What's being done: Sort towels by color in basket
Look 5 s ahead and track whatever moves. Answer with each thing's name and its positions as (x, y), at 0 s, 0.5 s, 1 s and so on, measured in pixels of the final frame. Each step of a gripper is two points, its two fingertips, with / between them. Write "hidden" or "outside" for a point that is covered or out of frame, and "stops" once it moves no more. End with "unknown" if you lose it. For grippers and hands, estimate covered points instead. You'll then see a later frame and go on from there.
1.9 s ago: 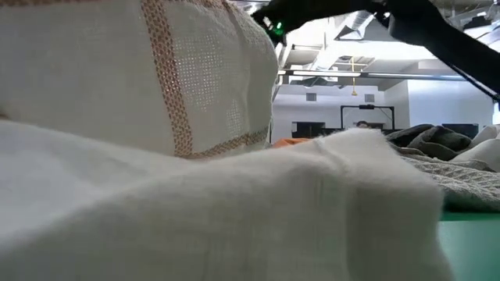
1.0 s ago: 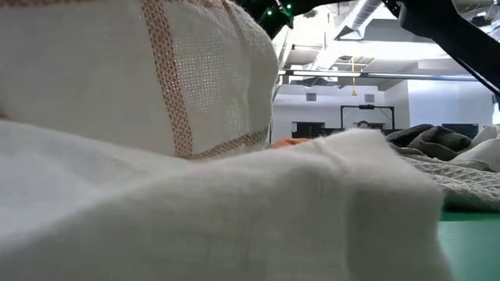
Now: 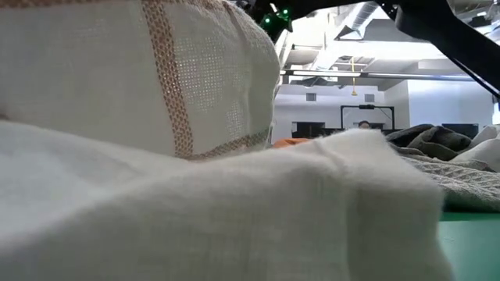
white towel with tan checks: (137, 90) (137, 90) (137, 90) (137, 90) (137, 90) (137, 90) (137, 90) (137, 90) (139, 91) (145, 87) (133, 72)
robot's left gripper: (150, 19)/(149, 11) (149, 20)/(148, 12) (149, 20)/(148, 12) (146, 22)/(142, 13) (154, 61)/(147, 54) (161, 35)/(136, 18) (32, 43)/outside (23, 68)/outside (39, 135)/outside (71, 45)/(70, 45) outside
robot's right gripper: (223, 95)/(232, 96) (228, 151)/(235, 150) (226, 118)/(235, 119) (253, 69)/(261, 73) (275, 61)/(283, 61) (295, 59)/(305, 62) (287, 61)/(301, 63) (286, 60)/(300, 62) (286, 59)/(300, 61) (286, 56)/(300, 60) (282, 53)/(297, 57)

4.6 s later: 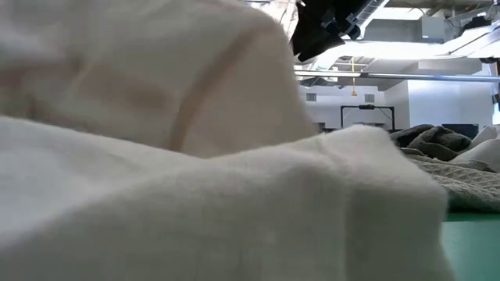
white towel with tan checks: (147, 86) (130, 69) (113, 52) (90, 50) (78, 49) (102, 52) (137, 54) (120, 46) (136, 45) (175, 56) (162, 66)
robot's left gripper: (95, 1)/(95, 0) outside outside outside outside outside outside outside outside outside outside
robot's right gripper: (285, 56)/(299, 59) (282, 53)/(297, 58) (280, 51)/(295, 56) (276, 46)/(291, 51) (269, 44)/(284, 49) (266, 41)/(281, 46) (263, 41)/(278, 47) (263, 35)/(277, 43) (262, 33)/(276, 41) stops

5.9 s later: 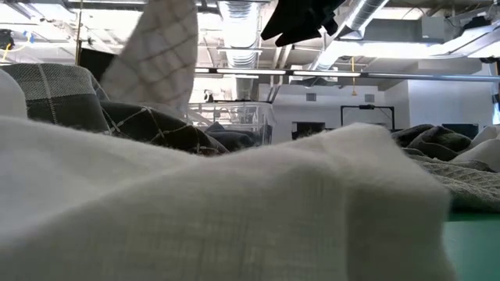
white towel with tan checks: (155, 64) (160, 67) (162, 68) (156, 70) (147, 75) (137, 95) (155, 95) (139, 92) (143, 96) (146, 106) (145, 121)
robot's left gripper: outside outside outside outside (147, 10)/(148, 10) (128, 49)/(128, 50) (144, 35)/(144, 35) (131, 35)/(131, 36) (157, 49)/(157, 49) (148, 76)/(148, 76) (128, 114)/(127, 113)
robot's right gripper: (262, 37)/(277, 44) (264, 29)/(277, 38) (268, 30)/(280, 39) (267, 44)/(279, 48) (255, 38)/(266, 45) (256, 39)/(267, 46) (255, 34)/(266, 42) (255, 31)/(266, 41) (254, 32)/(265, 41) (255, 32)/(265, 40) (256, 27)/(266, 38)

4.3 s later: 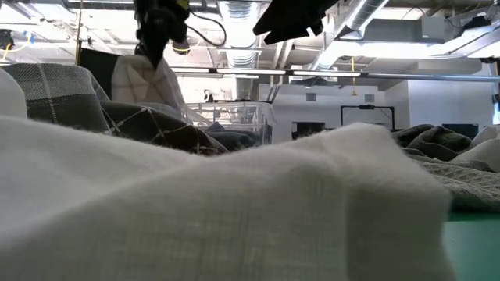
white towel with tan checks: (147, 100) (146, 115) (145, 128) (145, 133) (145, 139) (146, 140) (147, 140) hidden hidden hidden hidden
robot's left gripper: (154, 64)/(154, 64) (135, 101)/(135, 101) (134, 126)/(134, 126) (138, 139)/(138, 139) (129, 161)/(129, 161) (138, 164)/(138, 164) (129, 157)/(128, 159) (134, 120)/(132, 122) (159, 55)/(161, 53) (164, 23)/(164, 15) (173, 24)/(168, 12)
robot's right gripper: (254, 33)/(265, 41) (256, 29)/(266, 39) (256, 26)/(266, 37) (255, 26)/(265, 37) (254, 27)/(265, 37) (254, 27)/(265, 37) (255, 28)/(265, 38) (257, 32)/(267, 40) (272, 32)/(275, 42) (284, 8)/(276, 25) (281, 8)/(274, 26)

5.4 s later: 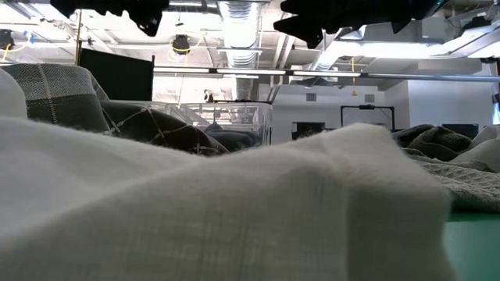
dark gray plaid towel: (102, 121) (102, 121) (102, 121) (102, 121) (102, 118) (102, 116) (102, 119) (102, 119) (105, 117) (158, 92) (214, 76)
robot's left gripper: outside outside (162, 32)/(143, 5) (118, 26)/outside (135, 87)/(93, 76) (159, 40)/(136, 45) (150, 32)/(136, 31) (134, 17)/(131, 9) (139, 8)/(141, 6) outside outside
robot's right gripper: (281, 7)/(273, 25) (282, 10)/(274, 28) (280, 47)/(284, 58) (290, 48)/(296, 57) (290, 50)/(296, 59) (291, 50)/(296, 59) (264, 40)/(264, 51) (175, 94)/(184, 95) (171, 134)/(175, 131) (199, 79)/(200, 79) outside

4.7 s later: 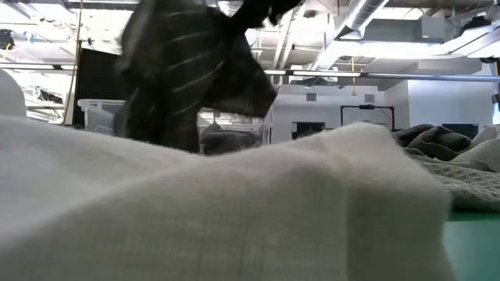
dark gray plaid towel: (184, 80) (234, 74) (271, 70) (252, 78) (250, 97) (249, 117) (244, 126) (244, 126) (244, 126) (242, 127) (240, 127)
robot's left gripper: outside (163, 4)/outside (147, 0)/outside (145, 9)/(142, 2) (136, 8)/(134, 0) (138, 3)/outside outside outside (136, 3)/outside (135, 11)/(131, 4) (134, 15)/(130, 8)
robot's right gripper: (224, 28)/(224, 28) outside outside outside (239, 29)/(239, 29) (238, 88)/(238, 88) (222, 131)/(222, 132) (216, 108)/(223, 112) (285, 90)/(290, 93) (295, 137)/(299, 133) (278, 147)/(279, 145)

